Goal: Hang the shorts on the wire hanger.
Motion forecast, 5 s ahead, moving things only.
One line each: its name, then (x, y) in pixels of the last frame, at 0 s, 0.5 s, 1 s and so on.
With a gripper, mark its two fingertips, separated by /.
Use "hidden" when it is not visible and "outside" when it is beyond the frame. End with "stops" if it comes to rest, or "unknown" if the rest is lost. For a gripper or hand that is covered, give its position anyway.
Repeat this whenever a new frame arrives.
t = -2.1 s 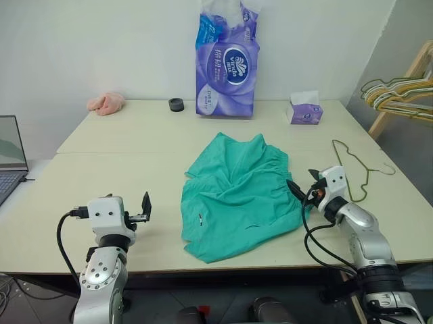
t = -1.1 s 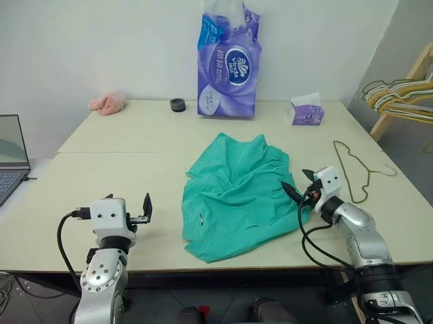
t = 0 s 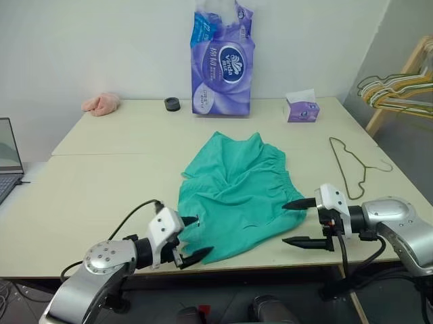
teal shorts: (236, 196) (227, 196) (228, 192) (224, 186) (221, 194) (221, 213) (224, 224) (226, 229) (226, 230) (223, 230) (222, 231)
green wire hanger: (353, 167) (340, 161) (340, 161) (337, 160) (338, 160) (338, 160) (338, 160) (339, 161) (337, 160) (332, 158) (333, 157)
left gripper: (198, 218)/(214, 247) (205, 229)/(216, 253) (200, 227)/(204, 231) (185, 205)/(190, 209) (177, 227)/(182, 231) (183, 268)/(187, 276) (186, 283)/(188, 298) (191, 248)/(198, 272) (195, 179)/(211, 204) (195, 163)/(212, 189) (192, 164)/(208, 191)
right gripper: (281, 207)/(282, 240) (283, 215)/(284, 248) (280, 208)/(280, 241) (272, 200)/(272, 224) (273, 207)/(274, 216) (283, 227)/(285, 231) (287, 239)/(290, 242) (292, 203)/(292, 216) (318, 148)/(302, 162) (346, 157)/(327, 162) (338, 168)/(328, 171)

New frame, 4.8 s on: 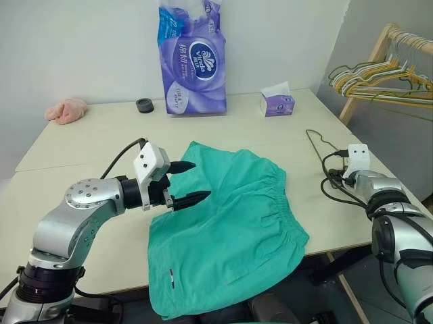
green wire hanger: (332, 158) (336, 156) (275, 142) (231, 164) (207, 173) (206, 175) (204, 173) (210, 178) (219, 184) (231, 179) (245, 174)
left gripper: (196, 165)/(211, 192) (186, 163)/(202, 188) (148, 146)/(170, 161) (157, 166)/(174, 179) (172, 189)/(184, 203) (184, 206)/(189, 211) (185, 206)/(189, 209) (186, 205)/(188, 210) (187, 206)/(189, 211) (174, 189)/(179, 196) (158, 168)/(167, 177)
right gripper: (344, 165)/(329, 170) (330, 171)/(327, 173) (296, 157)/(293, 159) (262, 162)/(261, 165) (242, 163)/(242, 166) (242, 164)/(242, 166) (246, 155)/(247, 180) (247, 163)/(248, 190) (246, 176)/(248, 198) (258, 189)/(258, 200) (271, 197)/(270, 202)

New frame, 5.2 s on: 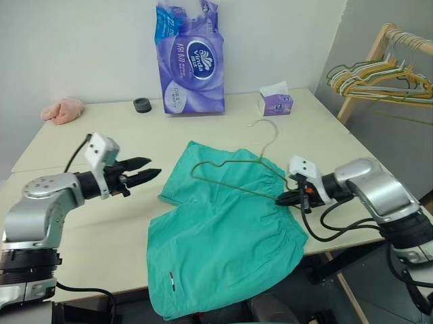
teal shorts: (220, 231) (217, 231) (213, 232) (212, 232) (212, 232) (213, 229) (213, 224) (209, 219) (206, 216) (204, 219) (203, 222)
green wire hanger: (251, 172) (310, 186) (332, 199) (317, 199) (297, 192) (283, 186) (280, 180) (262, 164) (242, 153) (228, 165) (223, 169)
left gripper: (152, 160)/(162, 169) (166, 182)/(177, 200) (180, 183)/(189, 208) (178, 179)/(188, 204) (173, 177)/(184, 201) (167, 170)/(181, 193) (161, 161)/(177, 182) (159, 155)/(175, 176) (149, 132)/(168, 152) (170, 146)/(181, 176) (179, 163)/(188, 189)
right gripper: (276, 200)/(275, 203) (320, 219)/(320, 222) (338, 235)/(338, 238) (326, 237)/(326, 240) (308, 227)/(308, 230) (294, 218)/(294, 221) (290, 211)/(290, 214) (268, 190)/(268, 193) (258, 177)/(258, 180) (253, 177)/(253, 180) (249, 177)/(249, 179)

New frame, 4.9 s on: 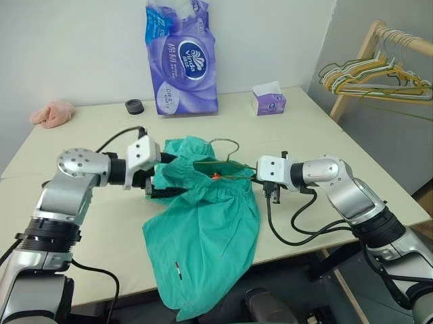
teal shorts: (204, 222) (202, 224) (200, 225) (197, 227) (198, 227) (198, 227) (216, 216) (218, 225) (219, 226) (223, 225) (227, 224)
green wire hanger: (225, 168) (218, 172) (218, 172) (208, 157) (206, 155) (204, 151) (202, 132) (200, 161) (199, 176) (202, 184) (213, 185)
left gripper: (178, 157)/(189, 190) (183, 186)/(185, 188) (185, 190)/(188, 192) (179, 183)/(183, 186) (178, 182)/(181, 184) (177, 180)/(180, 182) (177, 172)/(180, 175) (166, 194)/(168, 196) (160, 202)/(162, 205) (165, 206)/(167, 209) (178, 205)/(180, 208)
right gripper: (250, 177)/(250, 180) (245, 176)/(245, 178) (250, 174)/(250, 186) (284, 178)/(279, 205) (255, 186)/(240, 206) (246, 192)/(236, 200) (262, 183)/(260, 185) (266, 188)/(264, 190) (269, 190)/(268, 193) (266, 183)/(264, 188) (257, 173)/(250, 189)

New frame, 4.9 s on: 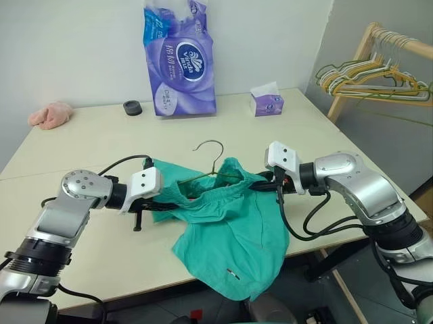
teal shorts: (227, 223) (227, 226) (227, 227) (229, 228) (229, 225) (229, 224) (230, 224) (233, 224) (236, 225) stops
green wire hanger: (212, 185) (216, 187) (217, 188) (220, 190) (221, 184) (225, 180) (228, 181) (236, 183) (243, 184) (251, 184) (246, 179)
left gripper: (177, 205)/(179, 207) (180, 208)/(183, 211) (181, 209)/(183, 212) (182, 210)/(185, 213) (172, 171)/(187, 194) (163, 176)/(176, 200) (167, 182)/(172, 194) (172, 178)/(173, 186) (173, 178)/(174, 187) (170, 176)/(173, 183) (174, 179)/(176, 183)
right gripper: (255, 175)/(248, 188) (262, 168)/(256, 192) (255, 174)/(251, 199) (246, 187)/(246, 200) (246, 196)/(246, 198) (252, 194)/(251, 197) (255, 196)/(254, 199) (264, 200)/(263, 203) (273, 204)/(272, 206) (278, 207)/(277, 210) (272, 204)/(270, 207)

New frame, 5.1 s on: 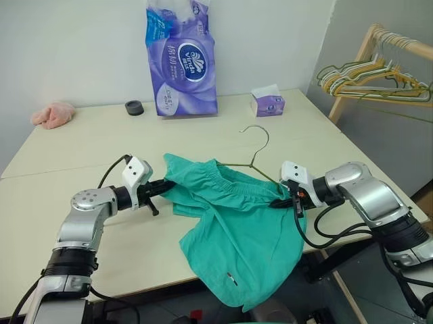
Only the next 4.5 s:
teal shorts: (238, 225) (243, 221) (249, 216) (288, 193) (342, 166) (387, 144) (390, 140) (392, 142) (394, 152) (396, 162)
green wire hanger: (245, 178) (262, 173) (283, 167) hidden hidden hidden hidden hidden hidden hidden
left gripper: (175, 180)/(177, 184) (191, 169)/(196, 182) (214, 161)/(218, 180) (252, 144)/(258, 168) (294, 121)/(305, 152) (333, 97)/(348, 135) (357, 90)/(373, 130) (335, 92)/(354, 128) (256, 116)/(282, 138) (177, 139)/(209, 149)
right gripper: (270, 203)/(269, 206) (278, 202)/(277, 205) (289, 201)/(288, 203) (329, 183)/(328, 185) (380, 161)/(380, 164) (426, 143)/(425, 146) (428, 125)/(424, 141) (408, 117)/(396, 138) (355, 119)/(336, 137) (302, 122)/(276, 135)

